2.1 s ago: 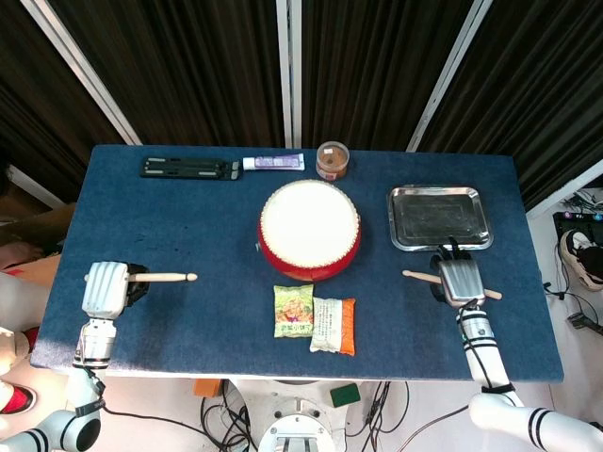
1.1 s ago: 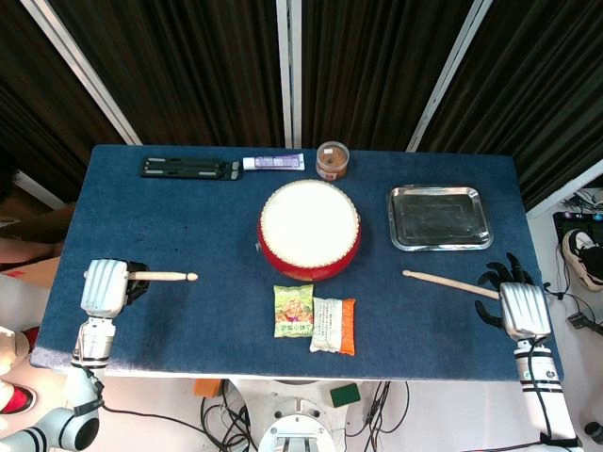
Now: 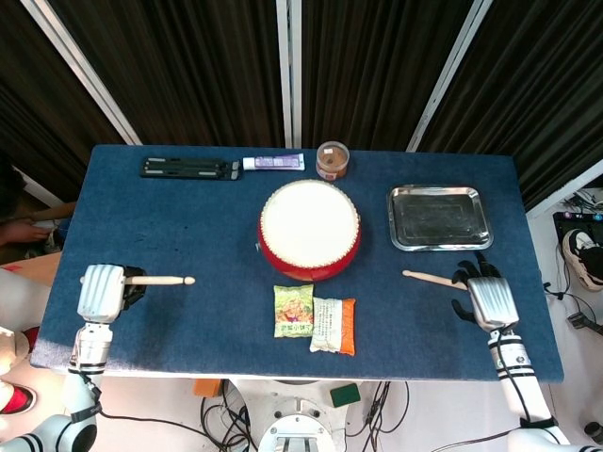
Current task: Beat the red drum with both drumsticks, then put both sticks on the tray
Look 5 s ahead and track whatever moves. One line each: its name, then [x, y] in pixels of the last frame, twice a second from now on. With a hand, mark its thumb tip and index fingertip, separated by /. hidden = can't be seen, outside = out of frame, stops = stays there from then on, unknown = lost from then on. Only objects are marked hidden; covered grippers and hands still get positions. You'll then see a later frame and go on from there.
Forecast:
wooden drumstick: [138, 280] [136, 280] [134, 280] [130, 281] [130, 280] [131, 282] [129, 282] [128, 283] [126, 283] [123, 281] [152, 269]
wooden drumstick: [452, 284] [452, 284] [449, 283] [444, 280] [428, 280] [427, 273] [425, 279] [424, 284] [425, 288] [397, 297] [400, 286]
left robot hand: [143, 281]/[135, 275] [142, 281]/[134, 275] [140, 281]/[131, 275] [138, 281]/[129, 275] [138, 281]/[129, 275] [138, 282]/[130, 276] [137, 282]/[128, 277] [136, 283]/[127, 278] [133, 283]/[125, 278] [131, 282]/[122, 276] [155, 269]/[148, 264]
right robot hand: [453, 300]/[454, 280] [440, 291]/[439, 272] [429, 284]/[427, 267] [424, 282]/[422, 267] [424, 280]/[422, 263] [438, 267]/[429, 256] [428, 270]/[415, 260] [403, 298]/[400, 283] [384, 308]/[392, 295] [382, 308]/[383, 299] [401, 295]/[402, 281]

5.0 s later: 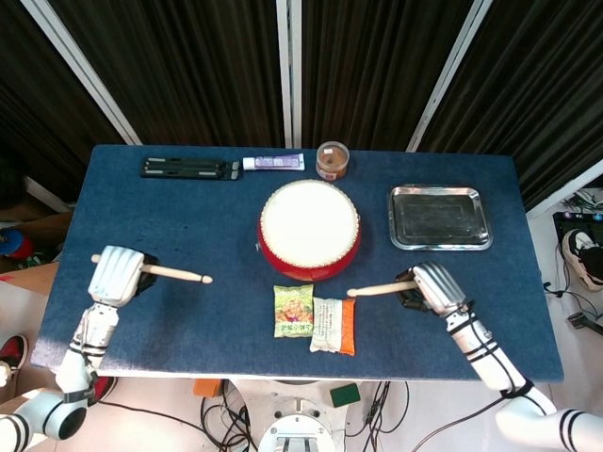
wooden drumstick: [152, 269] [211, 229] [242, 212] [243, 210] [244, 212] [244, 211] [243, 217] [223, 208] [195, 221] [187, 222] [182, 223]
wooden drumstick: [400, 286] [396, 235] [384, 216] [386, 219] [383, 217] [380, 214] [376, 209] [398, 215] [461, 220] [455, 228] [446, 228]
left robot hand: [155, 269]/[148, 264] [212, 230]/[206, 225] [240, 215]/[235, 209] [240, 213]/[236, 206] [241, 214]/[236, 208] [241, 214]/[236, 207] [241, 218]/[236, 212] [225, 210]/[219, 204] [198, 222]/[191, 216] [190, 222]/[183, 216] [186, 223]/[179, 216]
right robot hand: [401, 295]/[402, 281] [401, 240]/[404, 228] [391, 219]/[393, 208] [390, 222]/[393, 212] [388, 220]/[390, 210] [386, 217]/[388, 207] [383, 213]/[386, 201] [404, 218]/[407, 208] [469, 224]/[471, 212] [461, 232]/[463, 221] [454, 233]/[453, 213]

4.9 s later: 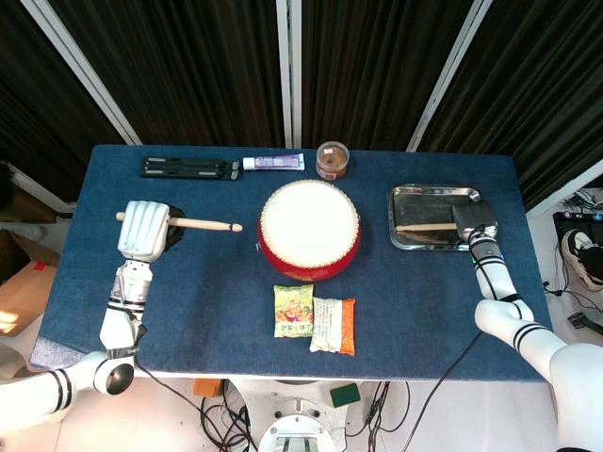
wooden drumstick: [179, 222] [195, 226] [238, 220] [264, 218] [276, 218] [279, 218] [276, 217] [287, 216] [315, 216] [373, 215] [476, 214]
left robot hand: [183, 222]/[176, 216] [198, 225]/[191, 218] [237, 221]/[232, 215] [263, 218]/[257, 212] [275, 218]/[270, 212] [279, 218]/[273, 212] [277, 218]/[272, 211] [269, 213]/[266, 200] [256, 206]/[253, 184] [225, 200]/[222, 164] [200, 200]/[193, 161]
right robot hand: [455, 232]/[455, 218] [448, 236]/[443, 192] [405, 251]/[401, 204] [349, 243]/[343, 205] [315, 232]/[313, 207] [303, 229]/[302, 211] [299, 227]/[298, 213] [314, 225]/[314, 213] [336, 225]/[336, 213] [387, 225]/[389, 211] [468, 220]/[472, 206]

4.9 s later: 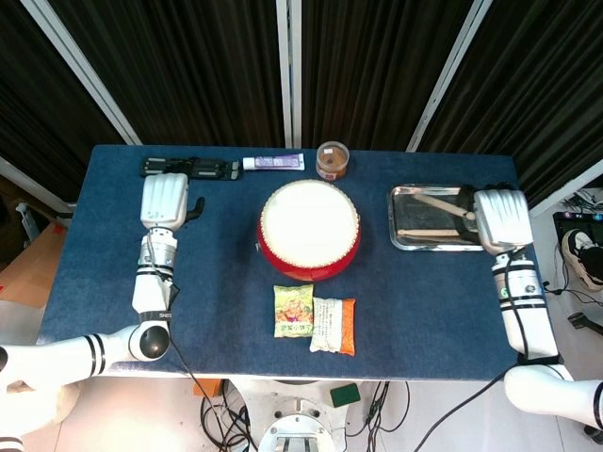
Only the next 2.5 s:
wooden drumstick: [465, 214] [499, 213] [464, 208] [442, 216] [436, 220] [436, 220]
left robot hand: [202, 198]/[194, 159] [193, 211]/[186, 171] [181, 223]/[176, 185] [171, 232]/[168, 194] [156, 237]/[152, 198] [125, 246]/[122, 202]
right robot hand: [458, 219]/[462, 205] [493, 220]/[496, 205] [462, 215]/[462, 200] [428, 218]/[428, 201] [432, 222]/[434, 196] [458, 234]/[462, 198]

